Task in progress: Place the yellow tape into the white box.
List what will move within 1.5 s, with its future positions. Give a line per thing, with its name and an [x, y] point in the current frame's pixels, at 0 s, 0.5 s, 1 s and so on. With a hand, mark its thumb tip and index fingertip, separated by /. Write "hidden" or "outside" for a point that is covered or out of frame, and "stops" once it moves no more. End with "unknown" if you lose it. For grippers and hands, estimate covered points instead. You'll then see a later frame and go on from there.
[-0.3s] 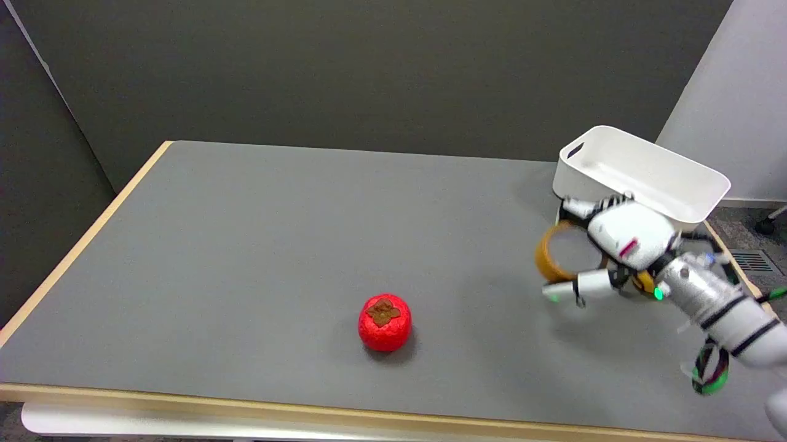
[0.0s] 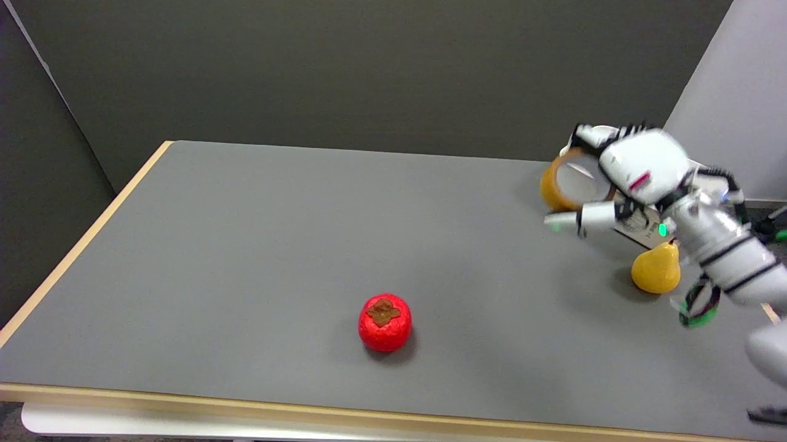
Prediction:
yellow tape roll: [574, 182] [606, 115] [610, 142] [613, 169]
white robot hand: [547, 220]/[571, 145] [574, 147]/[615, 82] [591, 131]/[635, 67] [608, 116]/[655, 52]

